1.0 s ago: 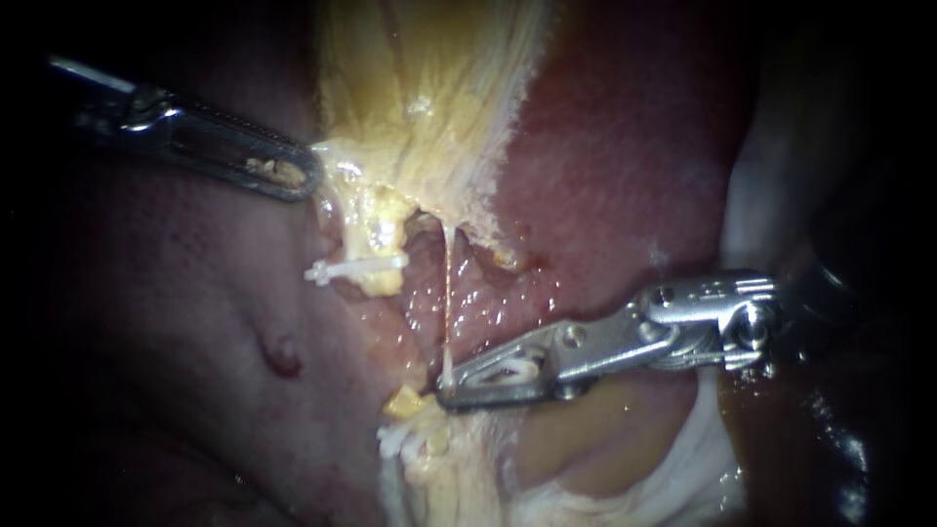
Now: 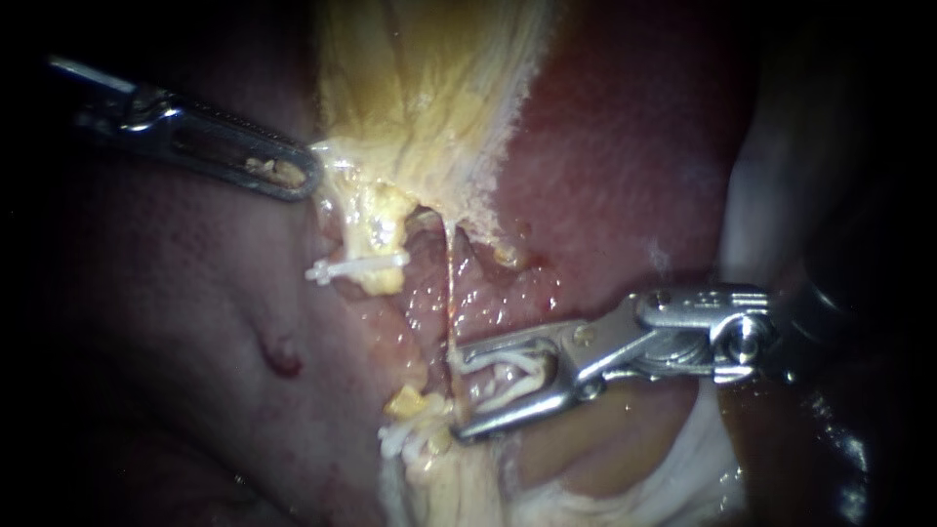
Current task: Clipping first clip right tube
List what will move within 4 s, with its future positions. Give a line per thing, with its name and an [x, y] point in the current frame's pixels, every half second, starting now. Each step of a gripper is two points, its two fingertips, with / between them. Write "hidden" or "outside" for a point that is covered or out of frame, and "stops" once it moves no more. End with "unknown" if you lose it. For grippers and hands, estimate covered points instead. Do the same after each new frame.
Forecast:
white surgical clip: [502, 382] [495, 377] [488, 377] [480, 381] [468, 397] [461, 407] [460, 411] [463, 405] [466, 398]
right gripper: [454, 357]/[457, 433] [446, 352]/[447, 426] [437, 353]/[440, 427] [428, 358]/[434, 432] [410, 381]/[429, 454] [397, 392]/[422, 465] [394, 397]/[419, 470] [401, 399]/[416, 447] [408, 402]/[413, 423]

